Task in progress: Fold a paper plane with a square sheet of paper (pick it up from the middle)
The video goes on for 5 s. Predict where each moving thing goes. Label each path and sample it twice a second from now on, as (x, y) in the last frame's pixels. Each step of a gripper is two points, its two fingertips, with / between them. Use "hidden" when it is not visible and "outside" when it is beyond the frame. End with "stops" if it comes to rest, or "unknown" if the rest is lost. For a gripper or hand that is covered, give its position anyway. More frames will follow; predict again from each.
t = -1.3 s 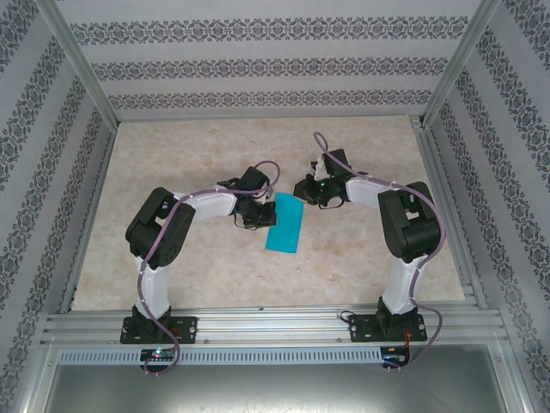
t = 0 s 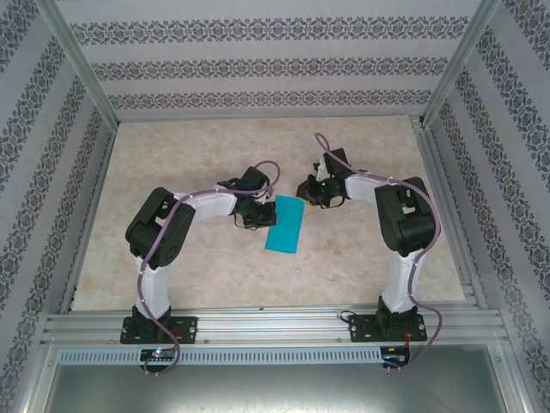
robot's left gripper: (273, 225)/(274, 225) (273, 225)/(274, 225) (273, 225)/(274, 225) (273, 225)/(274, 225) (273, 225)/(274, 225) (273, 225)/(274, 225) (269, 229)/(272, 228) (255, 224)/(268, 220) (259, 229)/(272, 223) (261, 230)/(274, 224) (265, 228)/(278, 222)
robot's right gripper: (297, 196)/(299, 197) (298, 200)/(300, 201) (298, 196)/(300, 197) (299, 200)/(301, 201) (295, 222)/(297, 224) (286, 247)/(288, 248) (291, 250)/(294, 251) (300, 224)/(310, 227) (293, 226)/(301, 230) stops

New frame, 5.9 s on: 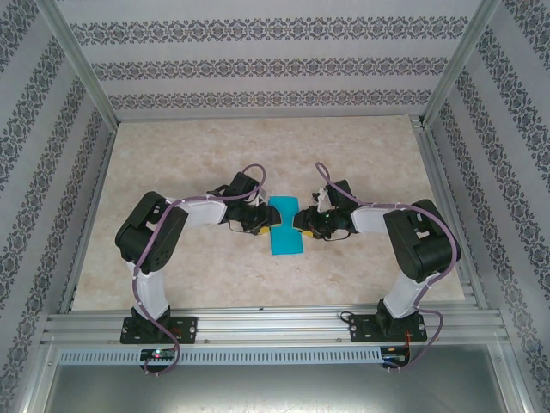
robot's right gripper: (292, 227)/(299, 231) (292, 226)/(299, 231) (297, 224)/(305, 230) (299, 224)/(309, 226) (297, 234)/(309, 232) (299, 237)/(316, 233) (290, 246)/(305, 238) (283, 253)/(297, 241) (279, 259)/(293, 245) (267, 261)/(281, 245) (274, 251)/(291, 237)

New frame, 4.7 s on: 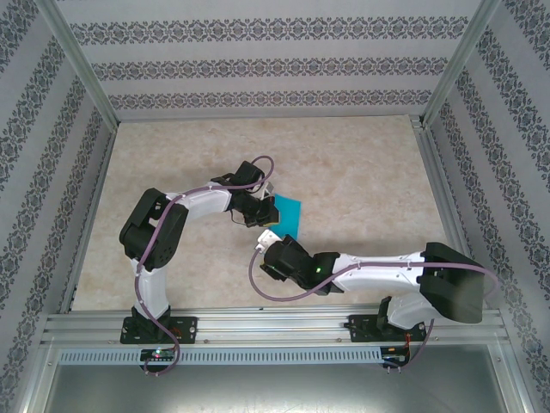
robot's left gripper: (278, 223)/(279, 223) (278, 223)/(279, 223) (278, 223)/(279, 223) (278, 223)/(279, 223) (278, 223)/(279, 223) (275, 224)/(281, 222) (257, 217)/(274, 213) (268, 239)/(274, 238) (271, 250)/(275, 249) stops
robot's right gripper: (267, 259)/(281, 243) (278, 248)/(295, 236) (258, 254)/(275, 240) (265, 251)/(275, 244) (273, 245)/(273, 244) (275, 243)/(276, 243) (287, 238)/(287, 238) (296, 238)/(296, 238) (296, 235)/(296, 235) (293, 232)/(293, 232) (291, 233)/(292, 233)

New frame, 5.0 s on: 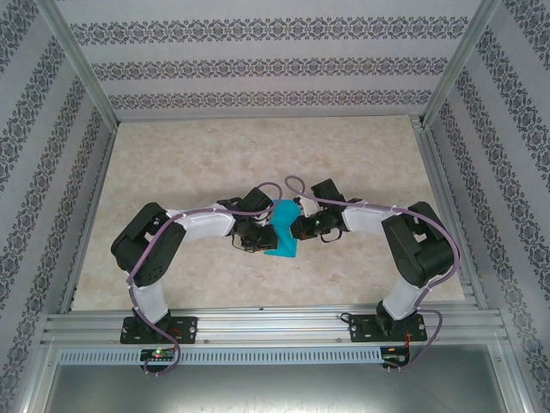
robot's left gripper: (270, 249)/(274, 248) (270, 248)/(275, 248) (270, 248)/(274, 248) (270, 248)/(274, 248) (270, 248)/(274, 248) (270, 248)/(274, 248) (270, 248)/(274, 248) (270, 248)/(274, 248) (270, 248)/(274, 248) (271, 227)/(275, 226) (282, 225)/(285, 223)

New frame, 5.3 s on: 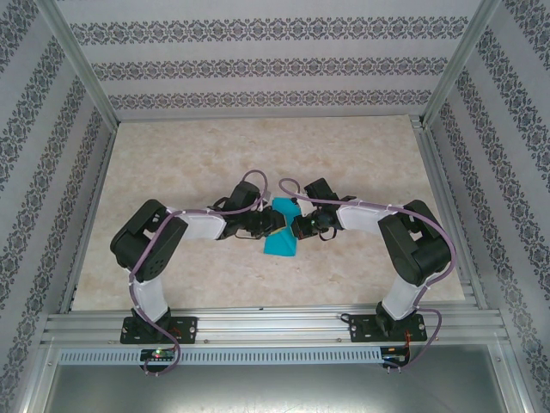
robot's right gripper: (295, 232)/(295, 231) (295, 232)/(295, 231) (293, 230)/(299, 228) (285, 233)/(287, 233) (283, 243)/(284, 243) (288, 248)/(289, 248) (291, 249)/(293, 250) (284, 245)/(287, 246) (287, 249)/(291, 250) (288, 250)/(291, 251) (295, 254)/(298, 255)

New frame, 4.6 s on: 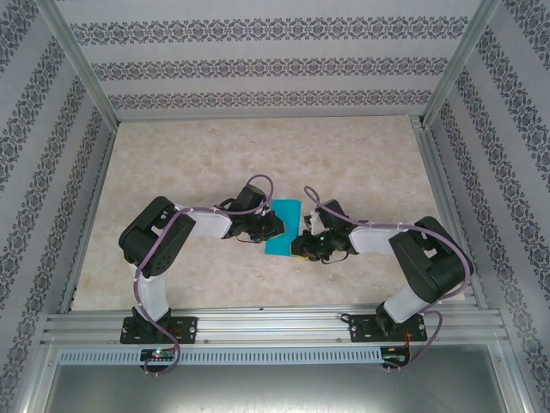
robot's left gripper: (281, 233)/(284, 232) (281, 233)/(284, 232) (281, 233)/(284, 232) (281, 233)/(284, 232) (279, 233)/(285, 231) (286, 234)/(290, 233) (288, 235)/(292, 234) (284, 236)/(288, 235) (282, 234)/(286, 232) (268, 223)/(273, 222) (279, 225)/(284, 224)
robot's right gripper: (291, 253)/(294, 255) (291, 245)/(292, 246) (284, 245)/(284, 245) (287, 246)/(287, 247) (287, 246)/(287, 246) (289, 247)/(289, 247) stops

